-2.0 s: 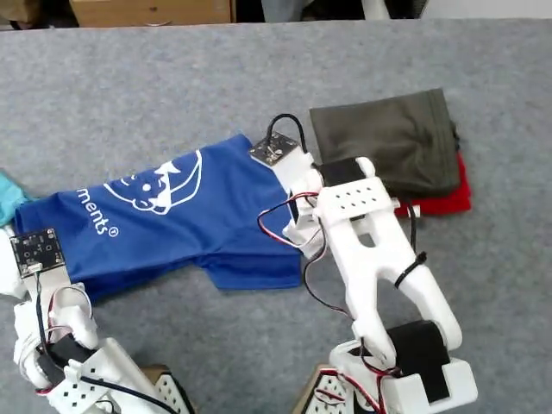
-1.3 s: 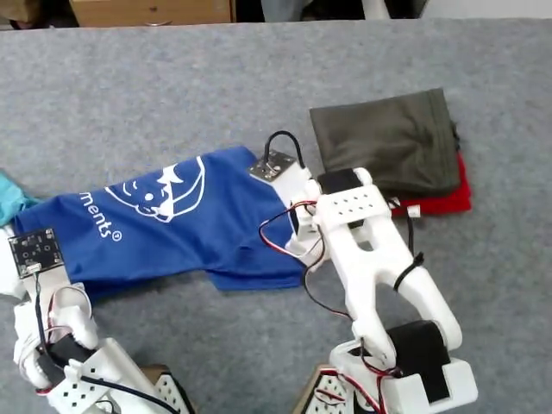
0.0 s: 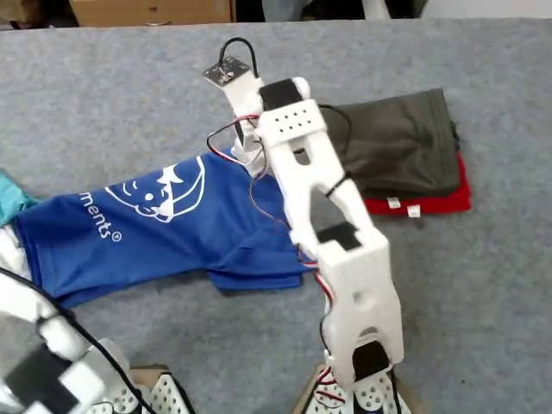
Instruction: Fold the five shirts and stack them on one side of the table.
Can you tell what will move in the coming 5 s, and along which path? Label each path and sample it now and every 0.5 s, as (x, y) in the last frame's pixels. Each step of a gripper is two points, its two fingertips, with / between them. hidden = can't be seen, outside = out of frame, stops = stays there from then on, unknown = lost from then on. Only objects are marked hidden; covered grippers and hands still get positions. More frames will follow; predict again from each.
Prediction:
blue printed shirt: (169, 226) (169, 226) (169, 226) (169, 226) (169, 226) (166, 227) (166, 226) (167, 225) (163, 226) (154, 231) (151, 231)
white shirt: (9, 260) (2, 250) hidden hidden hidden hidden hidden hidden hidden hidden hidden
left gripper: (1, 287)/(10, 281) outside outside outside (21, 204)/(40, 197) (38, 227)/(46, 222) (22, 212)/(30, 207) (35, 241)/(47, 234) (29, 281)/(48, 273) (6, 282)/(19, 275) (13, 266)/(28, 258)
right gripper: (246, 167)/(267, 159) (244, 164)/(259, 157) (242, 164)/(251, 160) (226, 155)/(241, 148) (223, 169)/(238, 161) (231, 171)/(240, 166) (225, 166)/(234, 160) (238, 160)/(246, 156) (237, 150)/(248, 145) (241, 141)/(259, 133) (238, 144)/(256, 136)

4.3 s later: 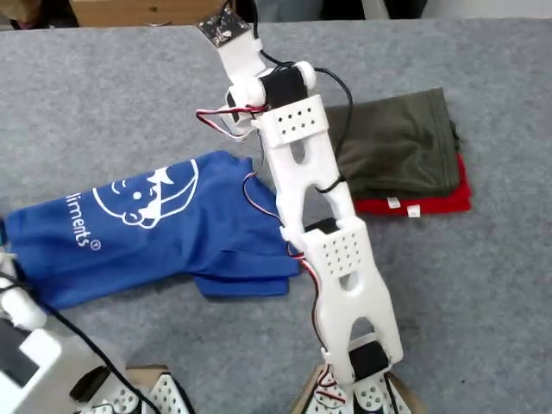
blue printed shirt: (155, 230) (152, 231) (148, 232) (144, 232) (137, 232) stops
left gripper: (3, 289)/(16, 281) (10, 272)/(24, 265) (18, 256)/(33, 249) (23, 240)/(37, 233) (19, 229)/(27, 224) stops
right gripper: (242, 140)/(260, 132) (239, 143)/(257, 135) (236, 146)/(254, 138) (228, 167)/(246, 157) (205, 243)/(222, 230) (186, 259)/(203, 243) (180, 269)/(196, 253) (187, 277)/(199, 265) (194, 285)/(203, 276) (201, 287)/(207, 280) (206, 279)/(213, 272)

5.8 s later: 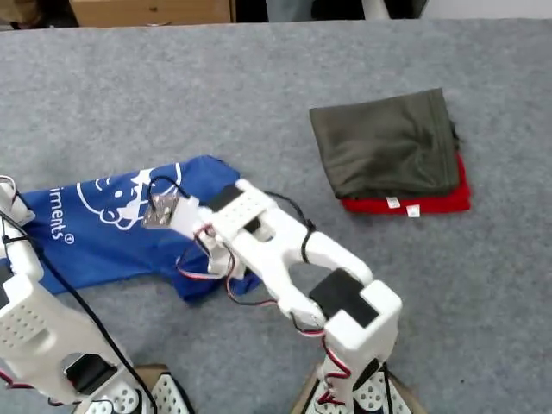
blue printed shirt: (134, 230) (130, 224) (128, 220) (129, 219) (131, 224) (131, 224) (130, 221) stops
right gripper: (216, 267)/(222, 260) (205, 224)/(211, 218) (194, 193)/(200, 187) (182, 176)/(191, 168) (185, 173)/(201, 161) (199, 268)/(217, 255) (182, 226)/(196, 216) (165, 183)/(174, 176) (166, 160)/(175, 152) (185, 175)/(200, 163) (167, 217)/(180, 207)

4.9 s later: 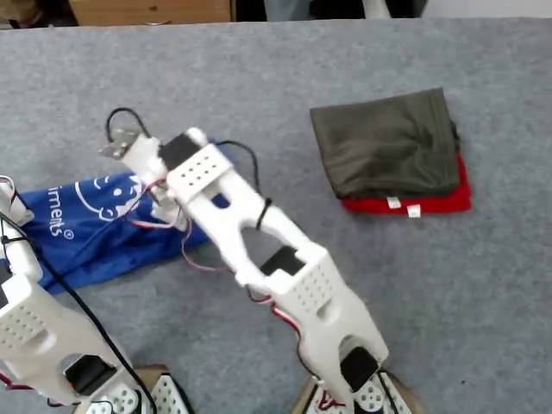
left gripper: (17, 228)/(25, 223) (17, 228)/(25, 223) (12, 231)/(21, 226) (4, 237)/(14, 231) outside outside outside outside (3, 260)/(12, 253) (7, 246)/(16, 239) (12, 232)/(20, 226)
right gripper: (172, 221)/(186, 210) (156, 207)/(166, 199) (145, 211)/(155, 202) (128, 231)/(138, 222) (117, 249)/(126, 241) (120, 255)/(129, 248) (130, 249)/(139, 241) (125, 268)/(134, 260) (141, 193)/(149, 185) (154, 180)/(164, 172) (168, 167)/(178, 159)

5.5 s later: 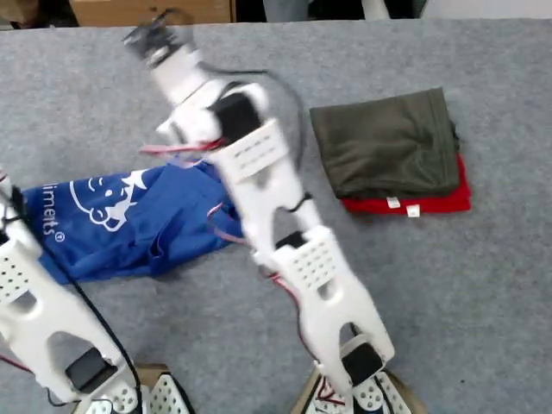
blue printed shirt: (135, 219) (154, 217) (171, 215) (178, 211) stops
left gripper: (16, 218)/(24, 213) (87, 192)/(94, 190) (165, 180)/(173, 181) (152, 154)/(172, 147) (66, 173)/(89, 161) (7, 239)/(17, 231) stops
right gripper: (182, 154)/(192, 146) (258, 115)/(269, 110) (305, 96)/(316, 93) (310, 94)/(322, 92) (250, 126)/(261, 122) (165, 184)/(174, 176) (172, 205)/(181, 198) (161, 196)/(170, 189) (157, 199)/(166, 191) (161, 207)/(169, 200) (155, 206)/(164, 199)

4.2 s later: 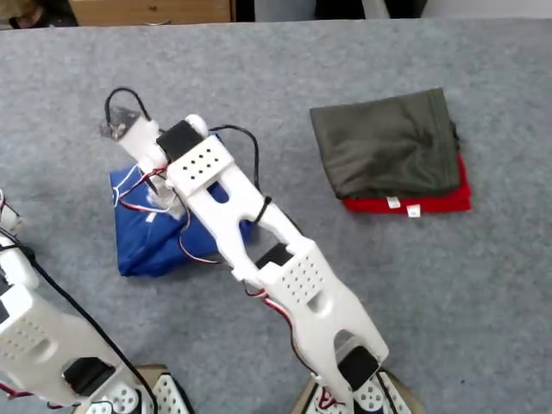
blue printed shirt: (179, 208) (179, 208) (179, 209) (182, 210) (183, 210) (184, 210) (185, 211) (185, 211) (191, 210) stops
left gripper: (7, 239)/(17, 231) (7, 239)/(17, 231) (7, 239)/(17, 231) (7, 239)/(17, 231) (8, 239)/(18, 231) (66, 199)/(89, 191) (93, 199)/(115, 191) (107, 211)/(125, 204) (116, 212)/(128, 207) (111, 199)/(126, 193) (114, 199)/(128, 193)
right gripper: (164, 208)/(172, 200) (159, 207)/(167, 199) (160, 206)/(168, 198) (188, 212)/(197, 204) (224, 247)/(242, 244) (216, 232)/(238, 232) (210, 206)/(232, 201) (207, 179)/(230, 168) (223, 179)/(232, 173) (218, 157)/(233, 149) (224, 194)/(241, 185)

